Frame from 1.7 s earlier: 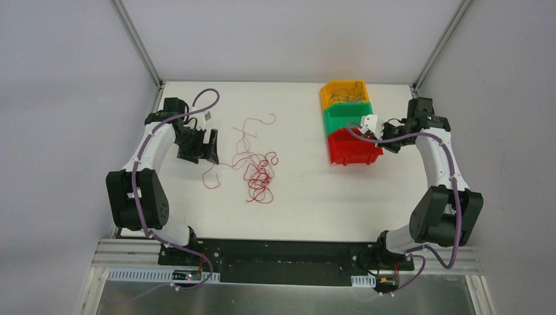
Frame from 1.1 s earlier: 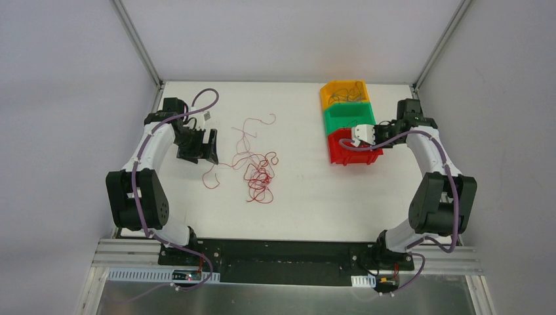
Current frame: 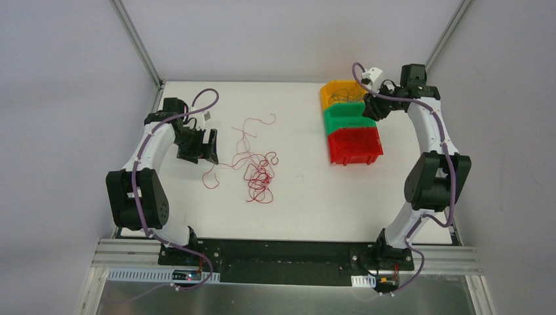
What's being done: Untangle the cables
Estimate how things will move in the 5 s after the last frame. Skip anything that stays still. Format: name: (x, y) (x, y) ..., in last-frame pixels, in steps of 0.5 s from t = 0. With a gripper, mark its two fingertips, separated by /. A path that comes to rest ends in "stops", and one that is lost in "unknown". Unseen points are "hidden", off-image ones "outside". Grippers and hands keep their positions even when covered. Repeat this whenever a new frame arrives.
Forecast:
red cable: (248, 178) (248, 178) (248, 178) (248, 178) (248, 178) (248, 178) (247, 175) (242, 153) (252, 145) (263, 135) (276, 114)
robot's left gripper: (198, 161)/(217, 163) (198, 161)/(217, 163) (198, 161)/(217, 163) (198, 161)/(217, 163) (198, 161)/(217, 163) (198, 162)/(216, 163) (218, 167)/(224, 170) (222, 115)/(223, 115) (253, 100)/(254, 100) (263, 85)/(263, 86) (237, 77)/(250, 82)
robot's right gripper: (363, 115)/(367, 110) (365, 124)/(371, 125) (362, 127)/(368, 128) (363, 131)/(363, 131) (365, 141)/(365, 141) (360, 138)/(371, 139) (354, 124)/(369, 123) (331, 121)/(343, 114) (281, 114)/(291, 98) (258, 105)/(264, 98) (281, 73)/(281, 73)

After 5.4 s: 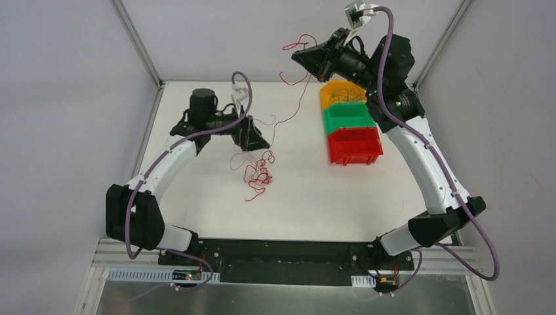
red cable: (288, 94) (292, 92) (291, 91) (316, 99) (342, 107) (358, 120) (357, 138) (354, 144) stops
robot's left gripper: (261, 131)/(269, 143) (266, 152)/(271, 167) (269, 113)/(269, 114) (277, 128)/(278, 128) (327, 126)/(327, 126) (350, 138)/(351, 140) (339, 132)/(350, 143) (302, 113)/(315, 121) (267, 108)/(282, 113) (258, 115)/(273, 119) (247, 114)/(263, 117)
robot's right gripper: (293, 54)/(293, 54) (298, 53)/(298, 53) (314, 77)/(314, 77) (299, 120)/(299, 120) (351, 108)/(351, 108) (372, 121)/(372, 121) (371, 125)/(371, 125) (368, 134)/(368, 134) (358, 142)/(363, 133) (351, 125)/(358, 118) (346, 137)/(346, 137)

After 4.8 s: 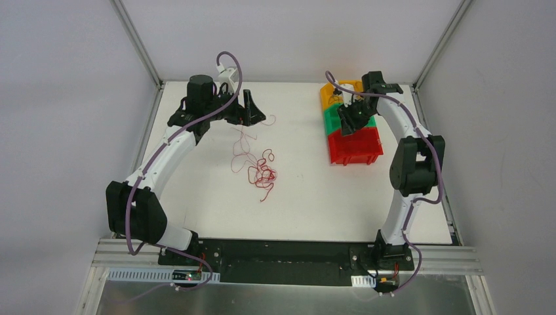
red cable: (263, 173) (263, 173) (263, 173) (263, 173) (262, 174) (260, 175) (279, 142) (314, 86) (267, 139) (283, 183) (284, 185)
thin pink cable: (248, 143) (248, 143) (248, 143) (248, 144) (244, 149) (239, 154) (228, 158) (213, 160) stops
thin pink cable: (252, 162) (252, 162) (252, 162) (252, 162) (252, 162) (250, 162) (273, 146) (314, 117) (260, 166) (265, 175) (265, 176)
robot's left gripper: (250, 113)/(265, 116) (244, 119)/(260, 121) (238, 146)/(254, 150) (237, 168)/(243, 167) (235, 168)/(237, 167) (225, 174)/(226, 173) (206, 174)/(207, 173) (193, 177)/(194, 176) (187, 135)/(200, 135) (226, 166)/(236, 171) (243, 162)/(254, 163)
robot's right gripper: (343, 135)/(348, 131) (349, 147)/(349, 147) (342, 139)/(351, 135) (279, 140)/(290, 136) (259, 155)/(269, 152) (265, 161)/(266, 161) (283, 112)/(283, 112) (306, 66)/(306, 66) (286, 99)/(286, 99) (303, 173)/(303, 173) (301, 172)/(311, 167)

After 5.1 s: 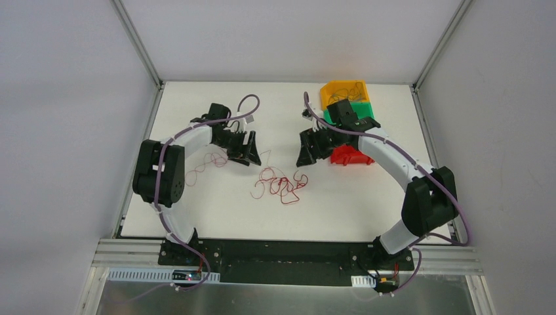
red cable: (284, 185) (284, 185) (280, 179) (277, 173) (275, 168) (267, 147) (267, 148) (267, 175) (255, 166) (255, 139) (256, 138)
thin pink cable: (265, 176) (266, 176) (265, 145) (263, 114) (254, 106) (240, 107) (246, 124) (250, 134) (245, 128) (248, 114) (250, 116)
robot's left gripper: (250, 163)/(261, 163) (272, 156)/(273, 156) (265, 69)/(265, 69) (265, 45)/(265, 46) (239, 15)/(240, 15) (217, 38)/(218, 39) (239, 70)/(240, 71) (239, 50)/(240, 51) (238, 32)/(238, 33) (231, 34)/(232, 34) (236, 107)/(236, 107)
robot's right gripper: (298, 165)/(308, 159) (304, 151)/(315, 147) (298, 135)/(310, 123) (255, 135)/(262, 118) (264, 154)/(267, 150) (255, 116)/(255, 116) (269, 149)/(269, 149) (268, 119)/(268, 119) (257, 173)/(266, 151) (248, 140)/(248, 140) (252, 129)/(252, 129)

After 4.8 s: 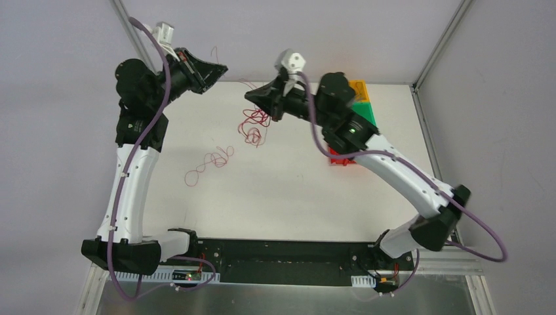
red cable: (255, 124) (260, 162) (288, 153) stops
thin pink cable: (249, 106) (252, 134) (260, 128) (276, 122) (290, 115) (302, 108) (316, 87) (349, 57) (363, 69) (367, 79) (362, 93)
robot's left gripper: (226, 65)/(227, 65) (236, 103)/(236, 103) (239, 100)/(239, 100) (259, 148)/(259, 148) (256, 123)/(268, 130) (283, 98)/(289, 118) (284, 103)/(293, 119) (256, 99)/(269, 110) (252, 103)/(265, 112) (252, 105)/(264, 114) (248, 110)/(261, 118)
robot's right gripper: (244, 96)/(244, 96) (245, 100)/(245, 100) (265, 91)/(265, 91) (295, 72)/(295, 72) (310, 68)/(310, 68) (306, 66)/(306, 66) (327, 38)/(327, 38) (365, 3)/(365, 3) (381, 21)/(381, 21) (386, 35)/(386, 35) (372, 73)/(372, 73)

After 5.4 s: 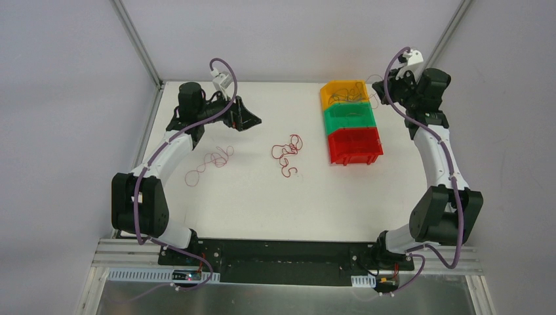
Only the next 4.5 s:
thin pink cable: (211, 163) (211, 163) (211, 163) (211, 163) (211, 163) (211, 163) (229, 136) (240, 122) (250, 113) (274, 104)
thin pink cable: (358, 101) (351, 109) (349, 113) (349, 115) (349, 115) (349, 115) (349, 115) hidden hidden hidden
robot's left gripper: (248, 111)/(261, 119) (247, 116)/(260, 123) (243, 121)/(257, 127) (235, 126)/(250, 131) (194, 142)/(212, 141) (204, 157)/(212, 158) (227, 97)/(227, 97) (262, 94)/(263, 95) (269, 76)/(269, 76) (274, 54)/(274, 54)
robot's right gripper: (373, 84)/(373, 84) (356, 98)/(356, 98) (351, 114)/(351, 114) (340, 117)/(349, 112) (333, 107)/(348, 99) (313, 121)/(328, 114) (317, 114)/(332, 107) (326, 104)/(341, 101) (290, 129)/(301, 117) (269, 129)/(281, 109)

